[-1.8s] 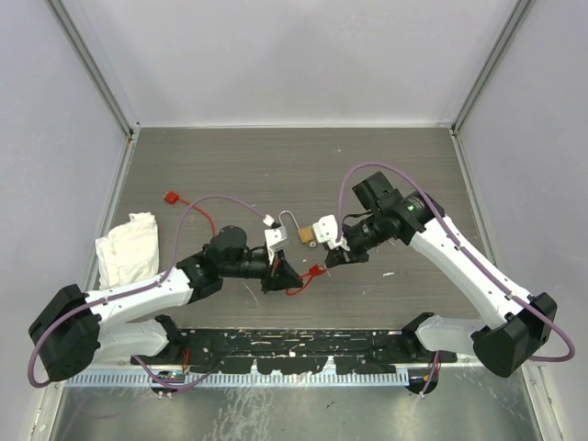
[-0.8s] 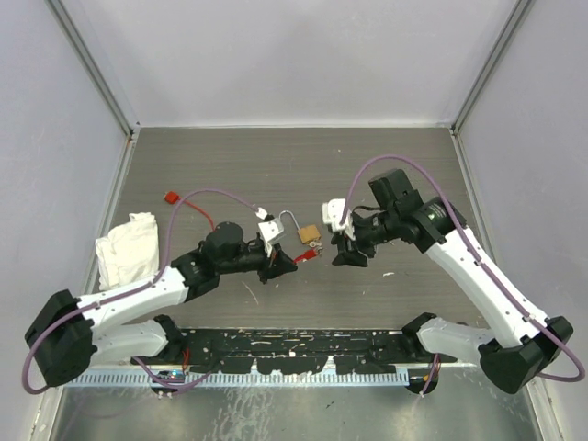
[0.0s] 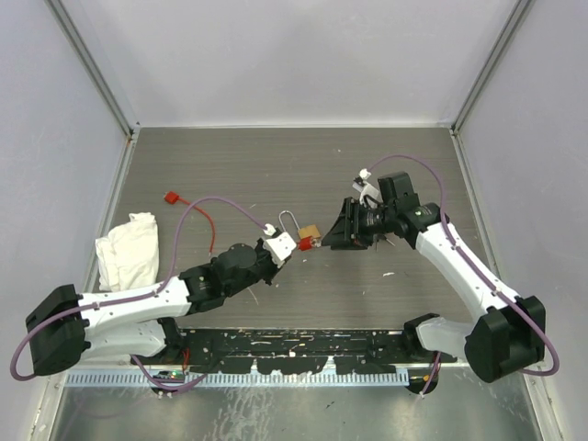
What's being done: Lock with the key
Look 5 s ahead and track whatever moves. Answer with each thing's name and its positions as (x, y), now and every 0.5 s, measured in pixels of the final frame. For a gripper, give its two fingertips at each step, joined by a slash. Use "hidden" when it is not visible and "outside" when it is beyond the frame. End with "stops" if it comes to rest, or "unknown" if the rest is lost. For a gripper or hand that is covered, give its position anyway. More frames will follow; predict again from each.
small silver key: (316, 242) (319, 243) (319, 243) (316, 246) (322, 251) stops
robot's left gripper: (289, 254)/(290, 255) (292, 255)/(292, 256) (292, 254)/(293, 255) (294, 263)/(294, 264) (296, 265)/(297, 266) (294, 267)/(295, 268) (295, 266)/(296, 267) (296, 266)/(296, 267) (295, 267)/(295, 268) (290, 259)/(290, 260) (293, 256)/(293, 257)
robot's right gripper: (322, 243)/(331, 247) (316, 237)/(322, 242) (319, 240)/(320, 240) (315, 241)/(316, 241) (319, 242)/(322, 239) (322, 245)/(329, 238) (319, 253)/(325, 250) (318, 252)/(320, 251) (320, 254)/(320, 254) (318, 248)/(318, 248) (323, 248)/(324, 248)

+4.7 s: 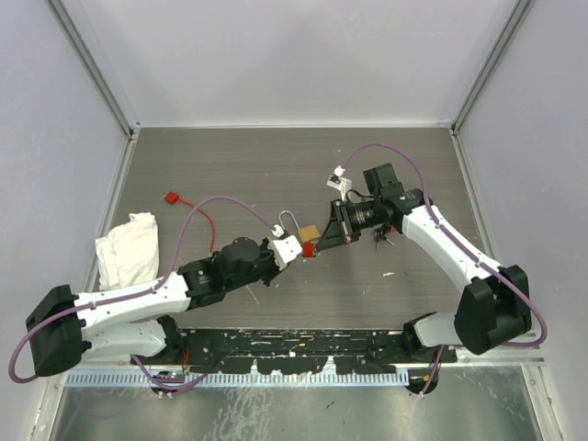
red cable padlock: (303, 251) (305, 251) (307, 252) (309, 252) (309, 248) (309, 245) (310, 238) (309, 233) (298, 246) (290, 266) (292, 274)
small silver key: (317, 250) (319, 252) (321, 254) (323, 255) (324, 250) (325, 246) (326, 242) (325, 241) (313, 249) (307, 266) (312, 273)
robot's left gripper: (289, 257)/(290, 258) (290, 255)/(291, 256) (290, 252)/(291, 253) (291, 254)/(292, 255) (292, 252)/(292, 253) (293, 249)/(294, 250) (293, 245)/(293, 246) (294, 235)/(295, 236) (273, 248)/(274, 249) (277, 275)/(277, 277) (284, 279)/(284, 280)
robot's right gripper: (318, 247)/(319, 247) (322, 248)/(322, 248) (322, 247)/(322, 247) (323, 250)/(323, 250) (324, 249)/(325, 249) (327, 242)/(327, 242) (326, 244)/(326, 244) (329, 235)/(329, 235) (333, 232)/(337, 233) (345, 255)/(338, 218) (331, 270)/(321, 251)

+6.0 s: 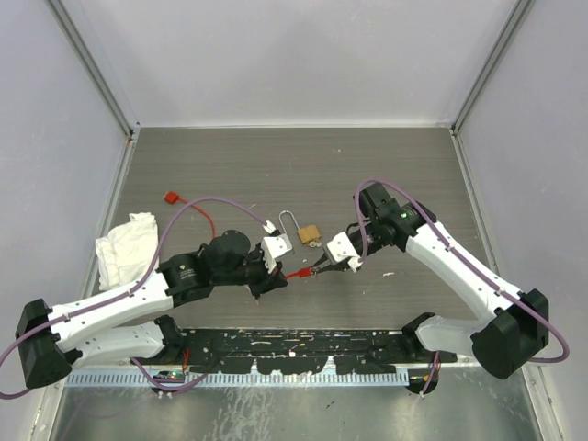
red cable padlock: (294, 275) (291, 275) (289, 279) (291, 283) (288, 279) (286, 276) (275, 275) (278, 278) (281, 277) stops
small silver key: (314, 270) (312, 269) (311, 270) (316, 274) (316, 270) (313, 268) (296, 271) (301, 271) (305, 270) stops
robot's left gripper: (287, 281)/(287, 283) (285, 279)/(285, 280) (282, 277)/(282, 277) (287, 280)/(287, 281) (285, 274)/(286, 275) (282, 275)/(283, 276) (265, 279)/(266, 280) (273, 279)/(274, 280) (276, 279)/(277, 280) (276, 278)/(277, 279) (281, 278)/(282, 279)
robot's right gripper: (316, 271)/(314, 267) (314, 266)/(313, 264) (314, 272)/(314, 269) (320, 268)/(319, 266) (321, 270)/(320, 268) (319, 267)/(318, 266) (323, 272)/(321, 258) (310, 281)/(306, 256) (305, 273)/(303, 262) (307, 273)/(306, 272) (311, 266)/(311, 265)

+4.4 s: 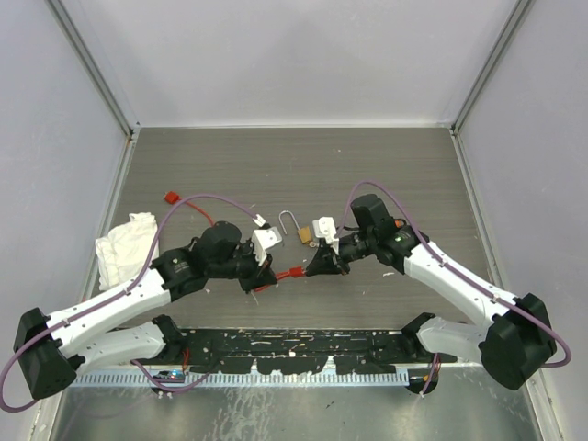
red cable padlock: (281, 277) (284, 275) (284, 279) (284, 280) (284, 280) (283, 279) (284, 275) (284, 270) (283, 265) (281, 276) (286, 265)
robot's left gripper: (276, 279)/(277, 280) (280, 278)/(281, 279) (280, 278)/(280, 279) (277, 276)/(278, 277) (279, 275)/(280, 276) (276, 274)/(276, 275) (279, 274)/(279, 275) (274, 274)/(275, 275) (272, 264)/(273, 265) (273, 272)/(274, 273) (269, 264)/(270, 265)
robot's right gripper: (306, 271)/(306, 271) (310, 267)/(310, 267) (310, 274)/(310, 274) (310, 273)/(310, 272) (313, 269)/(313, 268) (310, 275)/(310, 275) (313, 269)/(313, 268) (309, 271)/(309, 271) (310, 259)/(310, 258) (310, 270)/(310, 269) (312, 257)/(312, 256)

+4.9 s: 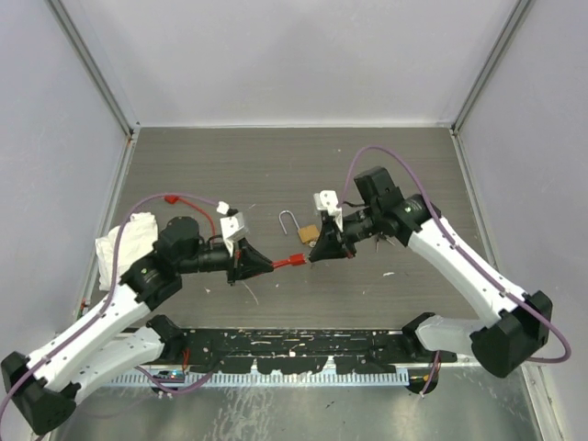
red cable padlock: (286, 263) (287, 277) (295, 283) (297, 283) (300, 284) (299, 289) (293, 293) (285, 289) (281, 288) stops
small silver key: (309, 260) (315, 271) (320, 278) (321, 279) (322, 280) (321, 280) (314, 282) (305, 276) (299, 274) stops
robot's left gripper: (272, 265)/(272, 266) (280, 277)/(280, 278) (281, 280)/(286, 293) (290, 273)/(299, 299) (307, 280)/(311, 292) (309, 290)/(309, 291) (301, 294)/(302, 295) (293, 287)/(294, 288) stops
robot's right gripper: (312, 257)/(312, 257) (318, 268)/(318, 267) (322, 276)/(322, 275) (322, 276)/(322, 276) (323, 278)/(323, 278) (323, 279)/(322, 276) (328, 291)/(324, 270) (331, 288)/(328, 264) (331, 285)/(327, 261) (331, 281)/(327, 256) (331, 277)/(327, 253)

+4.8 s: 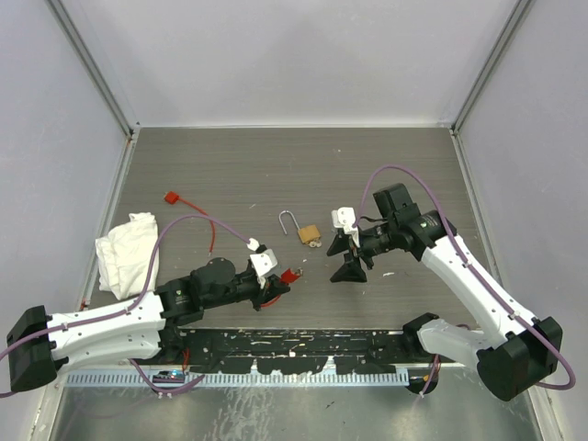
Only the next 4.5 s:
robot's left gripper: (289, 286)/(290, 287) (291, 283)/(291, 285) (296, 284)/(297, 286) (298, 285)/(298, 287) (298, 287)/(299, 288) (298, 288)/(298, 289) (297, 288)/(298, 290) (296, 291)/(297, 292) (297, 295)/(298, 296) (290, 286)/(291, 287)
robot's right gripper: (331, 278)/(328, 254) (329, 275)/(326, 252) (312, 277)/(308, 260) (309, 274)/(306, 267) (310, 276)/(307, 268) (309, 275)/(307, 268) (308, 274)/(307, 270) (307, 275)/(307, 274) stops

